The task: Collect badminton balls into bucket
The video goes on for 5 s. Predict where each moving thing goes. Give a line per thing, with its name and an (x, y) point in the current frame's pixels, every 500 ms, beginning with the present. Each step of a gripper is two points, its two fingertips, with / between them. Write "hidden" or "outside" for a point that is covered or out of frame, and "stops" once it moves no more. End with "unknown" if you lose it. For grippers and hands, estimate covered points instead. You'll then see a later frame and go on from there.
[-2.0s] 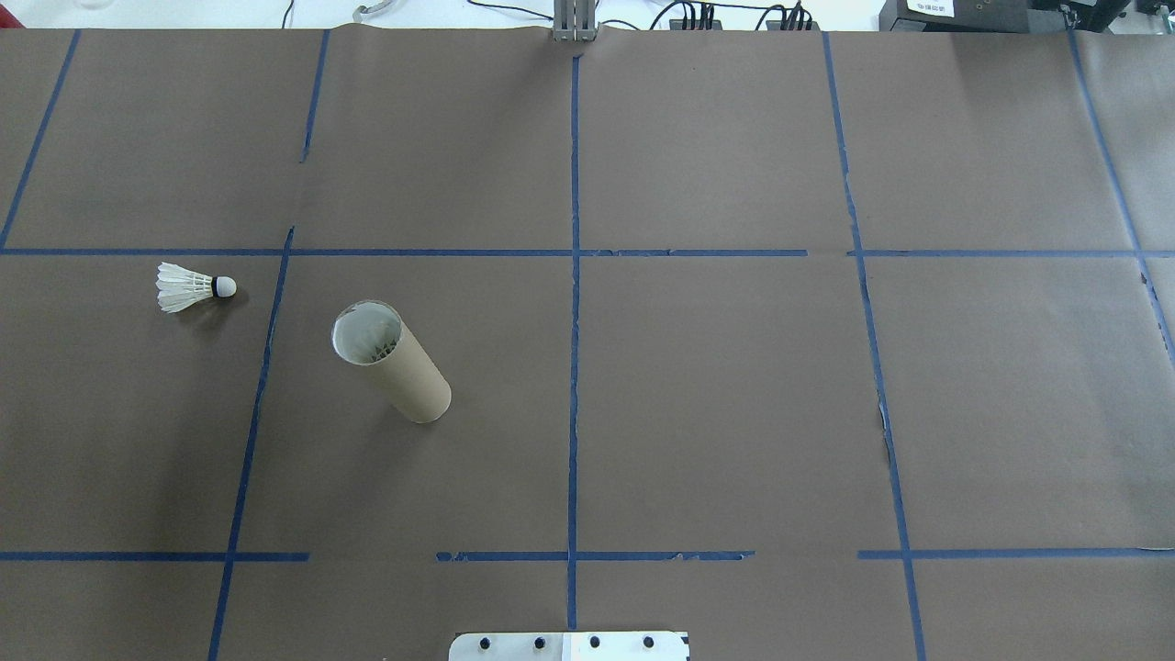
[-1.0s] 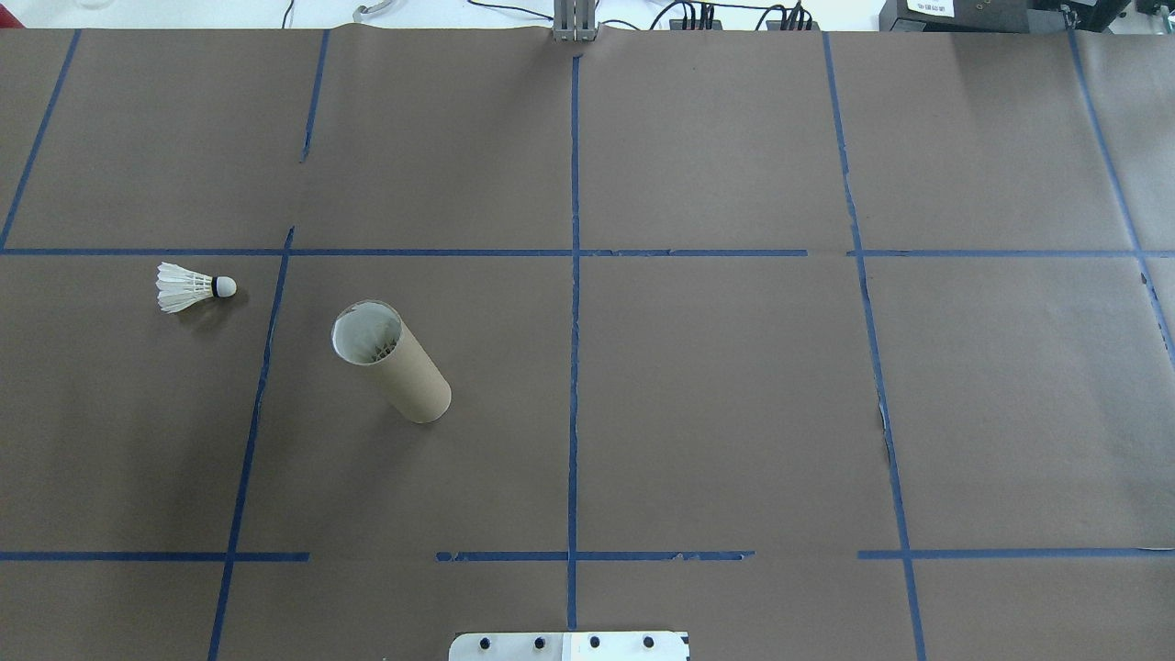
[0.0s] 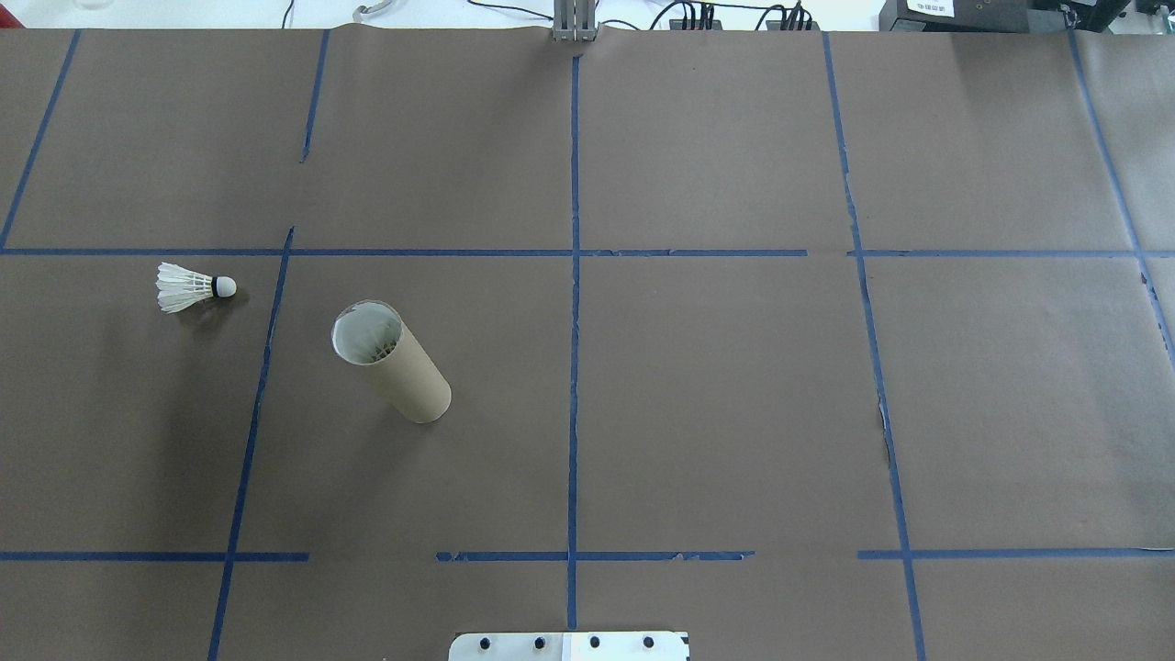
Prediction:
white feather shuttlecock: (193, 288) (193, 288) (193, 288) (193, 288) (193, 281) (194, 299) (195, 298) (196, 295) (191, 286) (181, 277) (157, 248)
black robot gripper: outside outside outside (167, 228)/(169, 235) (215, 253)/(217, 264) (199, 286)/(201, 293) (205, 286)/(207, 293) (197, 282)/(197, 288) (180, 274)/(180, 281) (167, 263)/(167, 270) (146, 229)/(144, 236)

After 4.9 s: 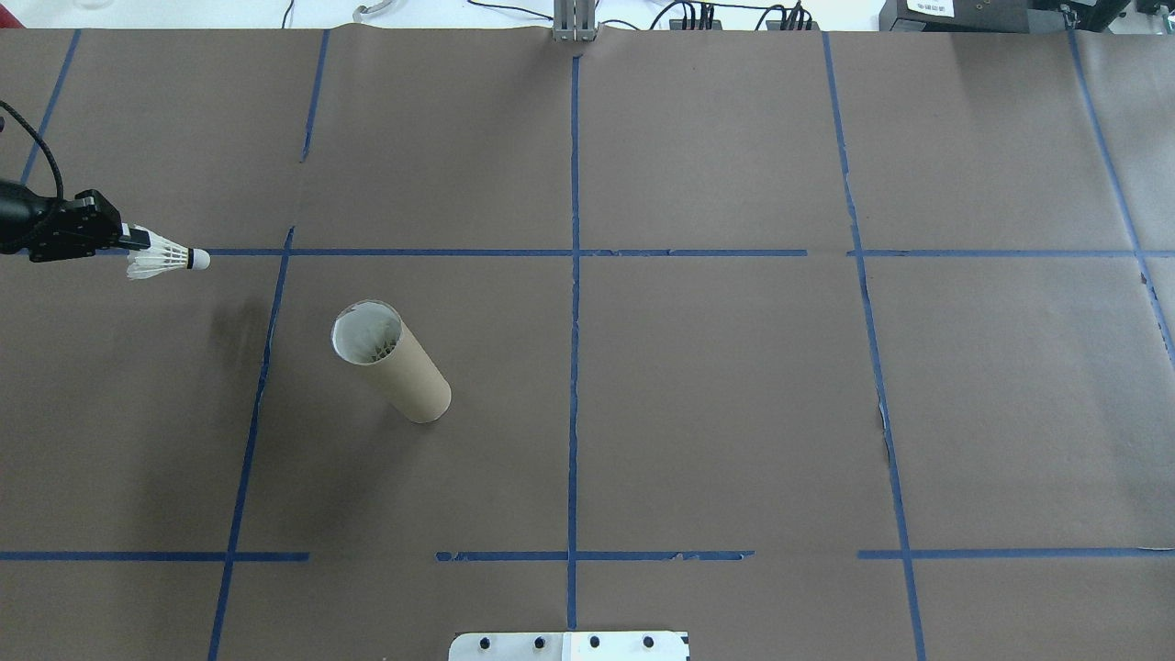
white feather shuttlecock: (162, 255) (146, 230) (124, 196) (115, 171) (119, 163) (296, 244) hidden hidden hidden (369, 334) (369, 334)
black robot gripper: (149, 237)/(147, 244) (139, 208)/(136, 215) (127, 173)/(122, 180) (130, 148)/(123, 155) (149, 141)/(139, 147) (327, 226)/(316, 230) (393, 290)/(382, 294) (390, 288)/(379, 292) (401, 287)/(341, 289) (401, 275)/(296, 277) (312, 209)/(192, 207)

